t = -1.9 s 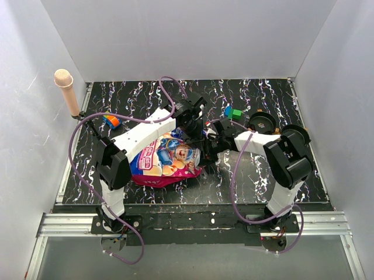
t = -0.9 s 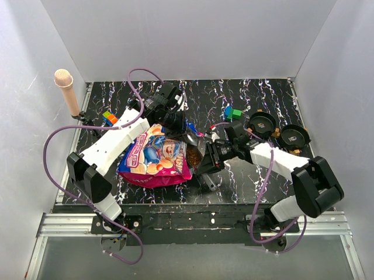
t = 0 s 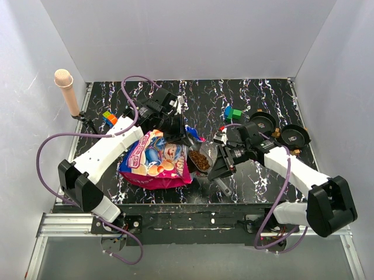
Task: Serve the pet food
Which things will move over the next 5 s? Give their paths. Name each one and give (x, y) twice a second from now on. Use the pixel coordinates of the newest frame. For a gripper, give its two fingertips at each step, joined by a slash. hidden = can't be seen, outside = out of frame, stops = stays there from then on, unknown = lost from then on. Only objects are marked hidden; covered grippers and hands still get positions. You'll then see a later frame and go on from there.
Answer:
clear plastic scoop: (206, 167) (219, 156) (240, 136) (256, 127) (261, 128) (262, 129) (265, 128) (268, 124) (269, 124) (253, 126) (234, 130)
robot's left gripper: (189, 144)/(190, 144) (187, 133)/(188, 133) stops
robot's right gripper: (208, 177)/(209, 179) (216, 171)/(217, 172) (238, 141)/(238, 144) (254, 131)/(253, 134) (255, 131)/(254, 134) (256, 128)/(255, 133) (259, 123)/(258, 127) (261, 118)/(259, 122) (264, 114)/(262, 118) (259, 114)/(260, 119) (225, 149)/(229, 150)

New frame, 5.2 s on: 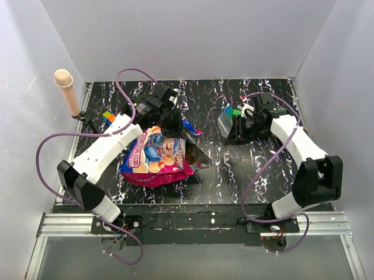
clear plastic scoop: (228, 133) (213, 172) (206, 169) (202, 167) (200, 167) (200, 167) (201, 167) (202, 166) (199, 164) hidden (199, 164)
robot's left gripper: (185, 137)/(186, 137) (192, 143)/(192, 142) (195, 147)/(196, 147) (195, 149)/(196, 148) (195, 149)/(196, 149) (196, 149)/(197, 149) (196, 149)/(197, 149) (196, 149)/(197, 149) (200, 149)/(201, 148) (202, 147)/(202, 147) (193, 145)/(194, 145)
robot's right gripper: (225, 144)/(228, 145) (216, 185)/(220, 184) (199, 170)/(203, 171) (198, 174)/(202, 175) (195, 172)/(201, 173) (198, 175)/(203, 175) (198, 175)/(200, 175) (201, 175)/(205, 175) (202, 174)/(207, 175) (186, 163)/(189, 165) (196, 168)/(197, 169)

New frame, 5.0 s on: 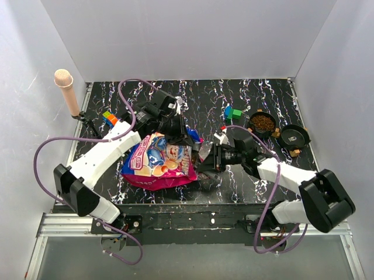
clear plastic scoop: (199, 164) (200, 163) (204, 164) (207, 164) (206, 162) (210, 163) (215, 163) (218, 163) (219, 161) (214, 155) (216, 154)
robot's left gripper: (192, 145)/(193, 145) (187, 143)/(188, 143) (189, 143)/(190, 143) (192, 143)/(193, 143) (193, 141)/(194, 141) (193, 140)/(194, 139) (191, 137)/(192, 136) (191, 135)/(192, 134) (192, 132)/(193, 132) stops
robot's right gripper: (196, 169)/(198, 170) (198, 167)/(199, 168) (204, 171)/(205, 172) (207, 171)/(208, 173) (205, 167)/(206, 168) (211, 170)/(212, 171) (220, 172)/(220, 173) (223, 171)/(223, 173) (223, 168)/(223, 170) (215, 161)/(216, 163) (219, 162)/(220, 164)

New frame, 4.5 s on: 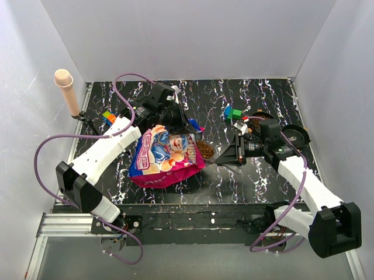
clear plastic scoop: (213, 155) (216, 154) (218, 153) (224, 147) (234, 133) (251, 120) (271, 122) (284, 132) (291, 139) (291, 141) (292, 142)
robot's right gripper: (215, 161)/(216, 163) (219, 162)/(220, 164) (222, 161)/(222, 163) (226, 160)/(227, 161) (234, 143)/(234, 146) (252, 125)/(252, 128) (266, 128)/(266, 131) (282, 137)/(281, 140) (285, 142)/(284, 145) (287, 141)/(286, 145) (289, 141)/(288, 145)

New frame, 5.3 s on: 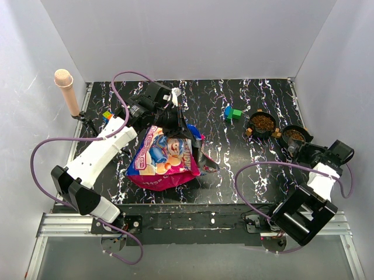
pink and blue pet food bag: (168, 158) (169, 159) (169, 159) (169, 160) (169, 160) (168, 160) (167, 160) (167, 163) (167, 166) (163, 168) (160, 171)
clear plastic scoop: (295, 143) (298, 143) (298, 142) (289, 141) (252, 150) (229, 155) (208, 160) hidden hidden hidden (197, 169)
robot's left gripper: (192, 137)/(193, 137) (193, 137)/(194, 137) (193, 137)/(194, 137) (193, 137)/(194, 137) (191, 137)/(192, 136) (193, 139)/(194, 139) (194, 142)/(195, 142) (203, 152)/(204, 152) (199, 147)/(200, 146) (190, 148)/(191, 148) (179, 152)/(180, 152)
robot's right gripper: (292, 140)/(290, 144) (296, 138)/(293, 142) (297, 136)/(294, 140) (295, 134)/(293, 138) (250, 154)/(253, 157) (222, 176)/(225, 176) (210, 168)/(213, 169) (201, 171)/(205, 171) (174, 159)/(176, 160) (188, 162)/(189, 164) (199, 173)/(199, 173)

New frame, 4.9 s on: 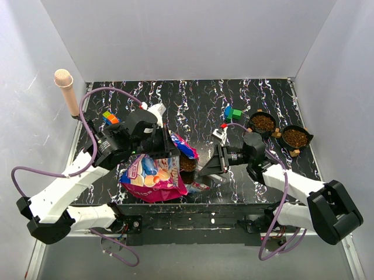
pink and blue pet food bag: (160, 171) (161, 172) (161, 172) (161, 171) (162, 169) (163, 168) (165, 166) (167, 164) stops
clear plastic scoop: (197, 169) (200, 175) (200, 172) (203, 171) (207, 171) (210, 169) (214, 163) (221, 152) (234, 138) (250, 127) (265, 122)
robot's left gripper: (179, 152)/(180, 152) (183, 151)/(184, 151) (183, 149)/(184, 149) (179, 145)/(180, 145) (180, 143)/(181, 143) (182, 142)/(182, 142) (184, 138)/(185, 138) (180, 133)/(181, 133) (179, 130)/(181, 130) (180, 132)/(181, 132) (180, 133)/(181, 133)
robot's right gripper: (199, 172)/(199, 173) (202, 180)/(202, 181) (202, 177)/(202, 179) (209, 180)/(209, 181) (212, 177)/(212, 179) (216, 174)/(216, 176) (218, 173)/(219, 175) (225, 162)/(225, 164) (236, 143)/(236, 146) (250, 128)/(250, 131) (263, 126)/(263, 129)

